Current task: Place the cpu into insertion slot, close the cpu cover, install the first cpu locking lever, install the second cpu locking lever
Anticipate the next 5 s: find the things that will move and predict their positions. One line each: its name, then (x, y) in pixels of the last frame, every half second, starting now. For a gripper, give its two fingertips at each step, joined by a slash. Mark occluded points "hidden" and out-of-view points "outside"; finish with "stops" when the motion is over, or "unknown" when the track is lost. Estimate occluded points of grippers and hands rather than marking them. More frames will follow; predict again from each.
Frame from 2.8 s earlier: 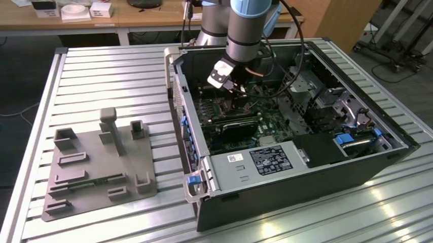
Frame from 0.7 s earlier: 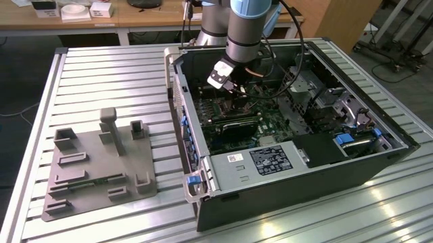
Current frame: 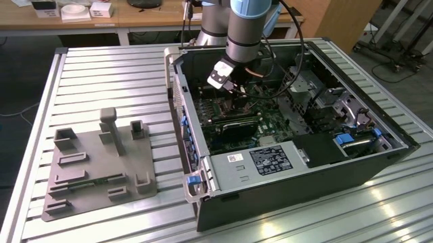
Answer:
gripper: (234, 112)/(230, 101) (235, 112)/(229, 100) (235, 112)/(229, 100) (235, 111)/(230, 99) (236, 110)/(230, 98) (236, 109)/(230, 97) (236, 108)/(231, 97) (235, 105)/(232, 99) (234, 102)/(233, 100) stops

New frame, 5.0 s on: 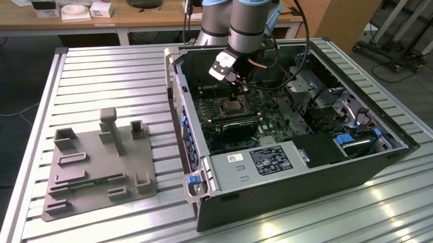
gripper: (234, 101)/(234, 101) (234, 101)/(234, 101) (234, 101)/(234, 101) (236, 101)/(236, 101) (236, 99)/(236, 99) (236, 97)/(236, 97) (239, 97)/(239, 97) (239, 95)/(239, 95) (240, 92)/(240, 92) (241, 88)/(241, 88) (243, 87)/(243, 87)

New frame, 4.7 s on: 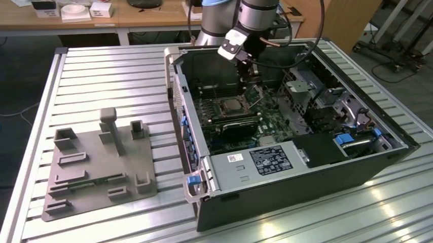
gripper: (241, 88)/(241, 88) (244, 87)/(244, 87) (248, 87)/(248, 87) (251, 86)/(251, 86) (254, 86)/(254, 86) (257, 85)/(257, 85) (260, 85)/(259, 85) (261, 85)/(261, 85) (261, 85)/(261, 85) stops

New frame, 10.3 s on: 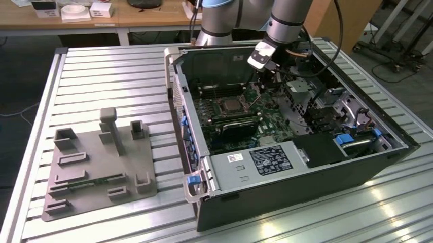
metal cpu socket cover: (251, 95) (249, 95) (248, 94) (247, 94) (244, 95) (241, 97) (238, 99) (235, 102) (233, 104) stops
gripper: (261, 93)/(261, 93) (258, 93)/(258, 93) (256, 93)/(256, 93) (255, 94)/(255, 94) (254, 94)/(254, 94) (253, 94)/(253, 94) (251, 94)/(251, 94) (250, 94)/(250, 94) (248, 95)/(248, 94) stops

